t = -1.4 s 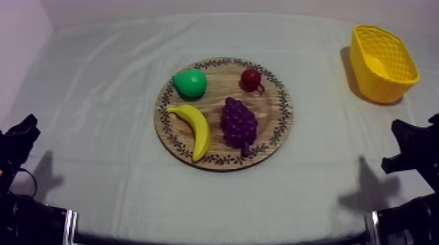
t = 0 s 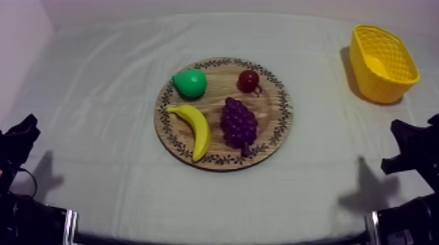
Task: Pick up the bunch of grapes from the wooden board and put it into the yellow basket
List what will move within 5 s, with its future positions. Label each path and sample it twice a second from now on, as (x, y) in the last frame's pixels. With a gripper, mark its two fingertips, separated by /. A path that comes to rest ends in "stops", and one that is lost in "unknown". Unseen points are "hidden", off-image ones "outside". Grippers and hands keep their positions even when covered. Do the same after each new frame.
purple bunch of grapes: (239, 125) (239, 125) (239, 125) (239, 125) (239, 125) (239, 125) (239, 125) (239, 125) (239, 125) (258, 106) (290, 73)
robot's right gripper: (392, 122)/(392, 122) (396, 112)/(396, 112) (411, 50)/(411, 50) (346, 20)/(346, 20) (286, 43)/(286, 43) (249, 59)/(290, 55) (236, 91)/(277, 84) (224, 104)/(264, 98) (218, 118)/(258, 111) (229, 121)/(257, 117) (245, 105)/(271, 102)

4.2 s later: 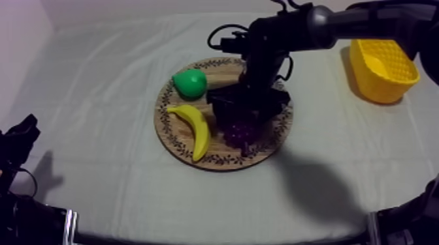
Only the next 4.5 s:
purple bunch of grapes: (239, 125) (271, 92) (303, 60) (351, 34) (381, 37) (377, 63) (381, 66) stops
robot's right gripper: (219, 122)/(258, 115) (232, 121)/(258, 117) (265, 73)/(293, 73) (339, 17)/(364, 27) (372, 22)/(392, 34) (371, 24)/(402, 41) (390, 21)/(411, 33) (431, 49)/(433, 50) (422, 88)/(422, 89) (397, 125)/(397, 125)

